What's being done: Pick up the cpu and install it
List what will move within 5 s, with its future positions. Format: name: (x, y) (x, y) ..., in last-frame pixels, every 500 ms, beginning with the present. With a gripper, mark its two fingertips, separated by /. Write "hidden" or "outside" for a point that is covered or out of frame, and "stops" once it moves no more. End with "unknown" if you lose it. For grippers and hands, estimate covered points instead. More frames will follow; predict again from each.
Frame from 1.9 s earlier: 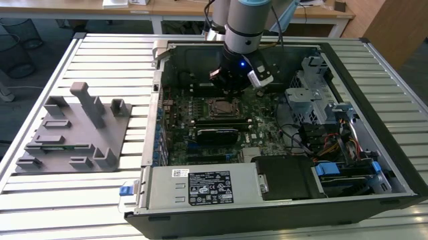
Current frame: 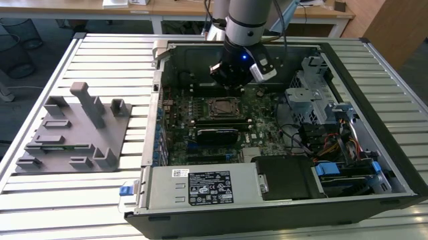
gripper: (229, 97)/(229, 97) (229, 98)/(229, 98) (230, 101)/(229, 101) (230, 105)/(230, 105) (231, 104)/(230, 104) (231, 103)/(231, 103) (231, 105)/(231, 105) (232, 110)/(232, 110) (229, 111)/(229, 111) (229, 112)/(228, 112) (226, 115)/(226, 115)

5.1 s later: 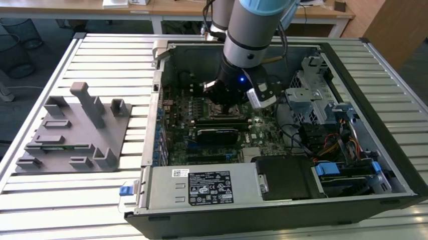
gripper: (225, 115)/(225, 115) (221, 116)/(221, 116) (220, 117)/(220, 117) (217, 118)/(217, 118) (216, 119)/(216, 119) (215, 120)/(215, 120) (213, 120)/(213, 120) (213, 122)/(213, 122) (212, 123)/(212, 123) stops

